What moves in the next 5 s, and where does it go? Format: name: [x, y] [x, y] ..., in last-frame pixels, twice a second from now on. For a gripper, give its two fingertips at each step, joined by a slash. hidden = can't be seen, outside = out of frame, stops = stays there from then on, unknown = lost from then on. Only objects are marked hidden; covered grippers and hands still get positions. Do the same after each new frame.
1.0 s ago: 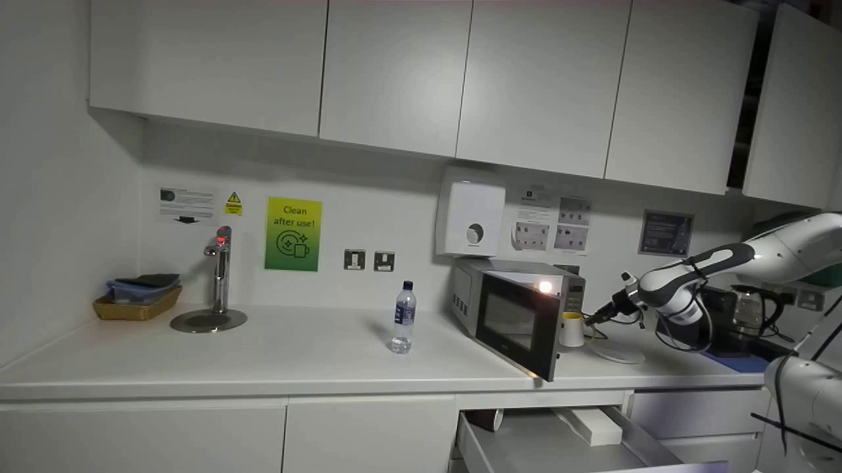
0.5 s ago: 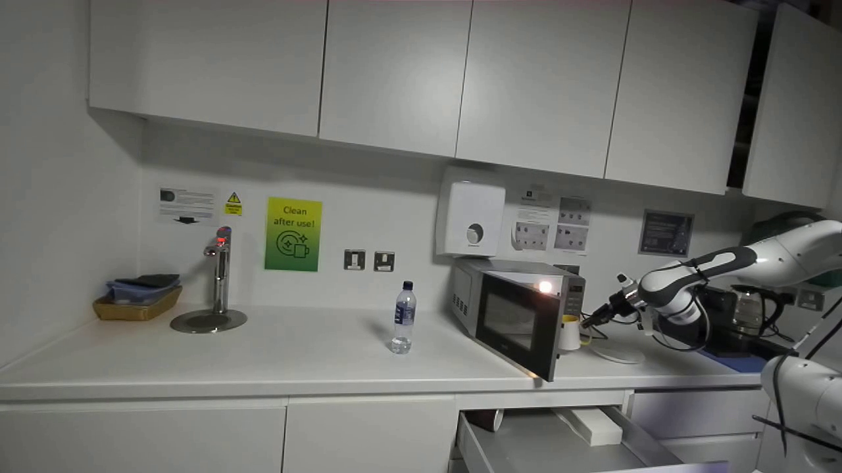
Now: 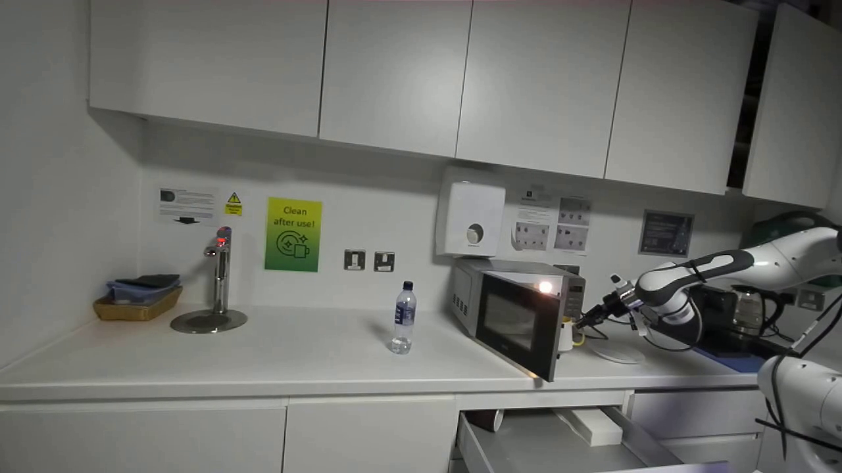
gripper: [575, 325]/[575, 327] [574, 329]/[574, 330] [581, 330]/[581, 332] [587, 333]/[587, 335] [586, 336]/[587, 337] [582, 340]/[583, 342] stops

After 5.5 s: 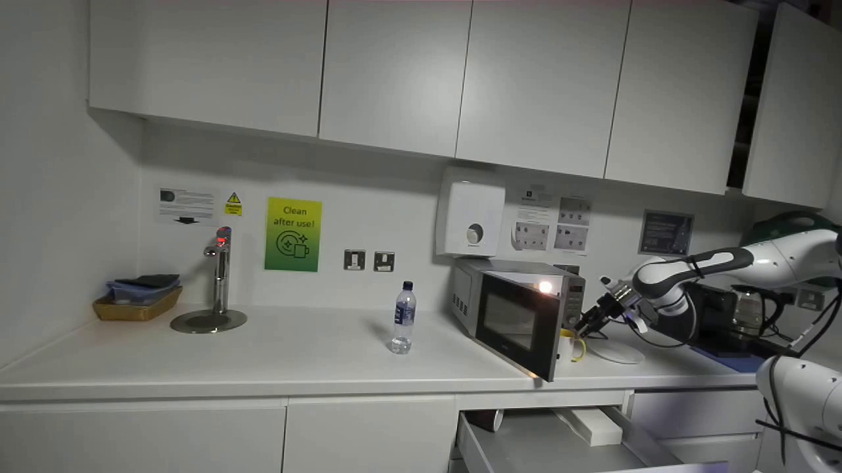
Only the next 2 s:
gripper: [575, 329]/[579, 337] [578, 320]/[580, 329] [583, 316]/[584, 324] [591, 308]/[582, 316] [598, 306]/[583, 312]

